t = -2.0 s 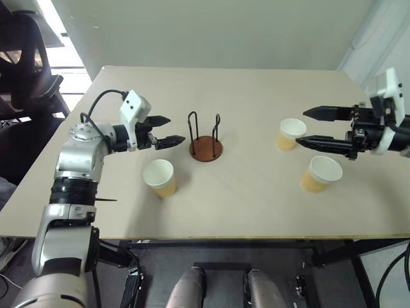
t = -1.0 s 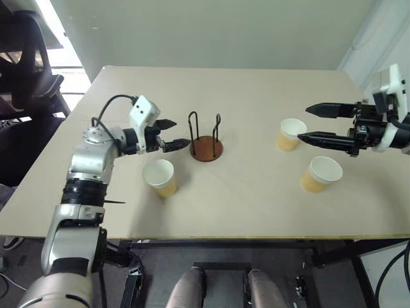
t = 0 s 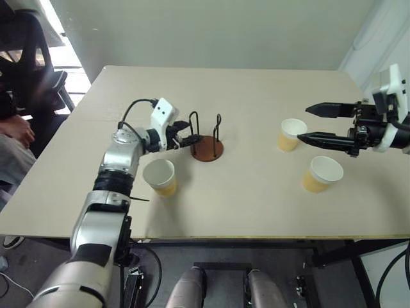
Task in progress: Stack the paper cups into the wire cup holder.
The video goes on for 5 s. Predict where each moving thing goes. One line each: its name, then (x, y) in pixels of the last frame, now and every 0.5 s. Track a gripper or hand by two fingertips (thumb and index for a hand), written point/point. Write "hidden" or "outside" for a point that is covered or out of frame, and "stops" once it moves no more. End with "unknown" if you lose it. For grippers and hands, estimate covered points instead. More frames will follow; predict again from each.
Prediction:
wire cup holder with wooden base: (206, 139) (212, 141) (230, 146) (237, 160) (256, 172) (251, 174) (247, 177) (245, 179) stops
left gripper: (190, 124)/(204, 137) (206, 132)/(207, 133) (224, 135)/(225, 137) (231, 149)/(233, 151) (250, 160)/(252, 162) (247, 163)/(248, 165) (243, 166)/(244, 168) (239, 168)/(240, 178) (235, 172)/(237, 194) (228, 167)/(229, 193) (219, 143)/(222, 170)
right gripper: (305, 110)/(297, 136) (304, 112)/(296, 138) (306, 114)/(297, 139) (309, 113)/(300, 139) (309, 114)/(299, 139) (309, 113)/(299, 139) (309, 113)/(300, 139) (307, 119)/(301, 146) (305, 129)/(302, 159) (301, 134)/(302, 165) (302, 122)/(299, 150)
human hand: (34, 133)/(33, 141) (44, 132)/(44, 140) (29, 130)/(28, 137) (31, 130)/(30, 137) (30, 132)/(29, 139) (30, 131)/(30, 138) (31, 131)/(30, 138) (31, 130)/(30, 138) (31, 130)/(30, 137) (28, 131)/(28, 138) (26, 131)/(26, 138)

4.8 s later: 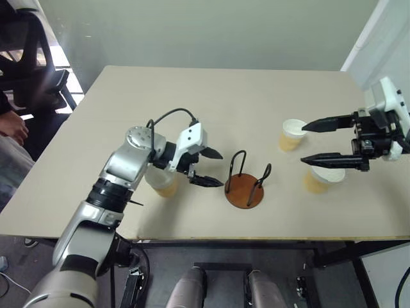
yellow paper cup: (291, 134) (291, 134) (291, 134) (290, 134) (290, 133) (289, 133) (289, 133) (291, 132) (290, 132) (270, 127) (260, 137)
left gripper: (223, 158)/(224, 185) (214, 121)/(220, 147) (215, 124)/(221, 149) (215, 126)/(221, 151) (215, 128)/(220, 152) (215, 130)/(220, 154) (213, 130)/(219, 153) (213, 130)/(218, 153) (213, 130)/(219, 153) (201, 125)/(203, 152) (197, 125)/(197, 152)
right gripper: (301, 129)/(300, 159) (304, 112)/(296, 137) (301, 123)/(296, 146) (300, 127)/(297, 146) (300, 126)/(299, 141) (300, 125)/(300, 135) (295, 127)/(294, 143) (295, 133)/(295, 142) (293, 137)/(291, 142) (283, 131)/(277, 141) (275, 141)/(269, 152)
human hand: (28, 130)/(27, 137) (24, 132)/(24, 139) (19, 138)/(17, 145) outside outside outside outside outside outside outside outside

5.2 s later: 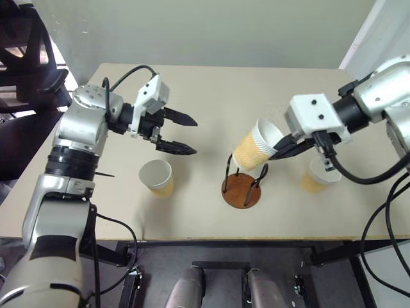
yellow paper cup: (258, 144) (264, 150) (250, 171) (245, 175) (243, 175) (242, 175) (241, 175) (241, 175) (242, 175) (245, 175) (250, 175)
yellow paper cup: (160, 178) (160, 178) (160, 178) (155, 178) (154, 178) (154, 178) (154, 178) (159, 166) (181, 140) (217, 120) (244, 125)
left gripper: (198, 125)/(197, 152) (197, 130)/(196, 156) (196, 130)/(196, 156) (165, 129)/(162, 160) (154, 142)/(145, 175) (151, 159)/(140, 191) (151, 173)/(140, 198) (158, 169)/(156, 180) (177, 145)/(180, 152) (210, 124)/(213, 134) (236, 128)/(238, 140)
right gripper: (273, 148)/(268, 159) (277, 154)/(272, 164) (254, 132)/(259, 161) (268, 119)/(274, 154) (275, 119)/(282, 155) (276, 125)/(287, 162) (277, 128)/(289, 165) (282, 127)/(292, 163) (293, 125)/(303, 163) (303, 124)/(314, 161) (310, 124)/(322, 161)

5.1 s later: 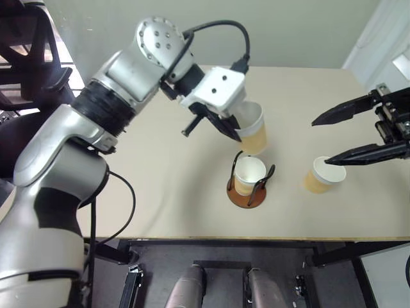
wire cup holder with wooden base: (250, 181) (250, 181) (250, 180) (244, 179) (243, 177) (241, 176) (241, 176) (240, 176) (236, 177) stops
yellow paper cup: (250, 175) (250, 175) (251, 175) (246, 174) (244, 173) (242, 173) (242, 173) (240, 173) (236, 174) stops
yellow paper cup: (249, 127) (254, 141) (252, 146) (246, 145) (244, 152) (243, 169) (242, 169) (240, 168) (237, 169) stops
yellow paper cup: (326, 174) (326, 174) (326, 174) (326, 174) (326, 174) (326, 174) (326, 174) (322, 173) (322, 171) (322, 161) (298, 135)
left gripper: (241, 130)/(242, 142) (246, 142)/(245, 154) (244, 150)/(242, 160) (239, 149)/(237, 158) (239, 152)/(232, 163) (244, 145)/(223, 165) (238, 111)/(226, 145) (204, 120)/(197, 152) (185, 114)/(183, 143) (172, 116)/(172, 143) (168, 123)/(167, 150)
right gripper: (311, 124)/(324, 161) (313, 124)/(327, 162) (311, 126)/(325, 162) (311, 126)/(324, 162) (311, 126)/(324, 162) (311, 128)/(321, 163) (315, 141)/(318, 171) (330, 159)/(335, 186) (328, 170)/(330, 185) (331, 166)/(328, 174) (309, 144)/(304, 152)

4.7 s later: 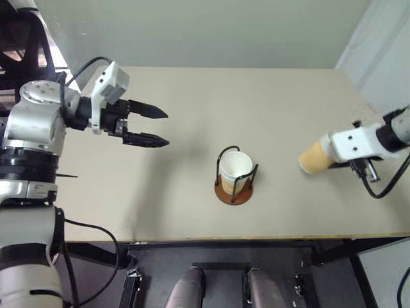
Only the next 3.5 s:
yellow paper cup: (320, 153) (283, 123) (259, 131) (249, 139) (247, 148) (240, 160) (235, 166) (233, 165)
left gripper: (168, 117)/(170, 143) (168, 127)/(166, 155) (169, 128)/(165, 158) (167, 119)/(164, 150) (165, 114)/(163, 145) (165, 116)/(163, 147) (164, 119)/(167, 145) (159, 111)/(172, 132)
right gripper: (331, 160)/(327, 167) (295, 133)/(289, 142) (272, 141)/(267, 149) (263, 149)/(258, 157) (261, 156)/(256, 163) (242, 151)/(253, 175) (268, 110)/(265, 137) (308, 100)/(286, 112)

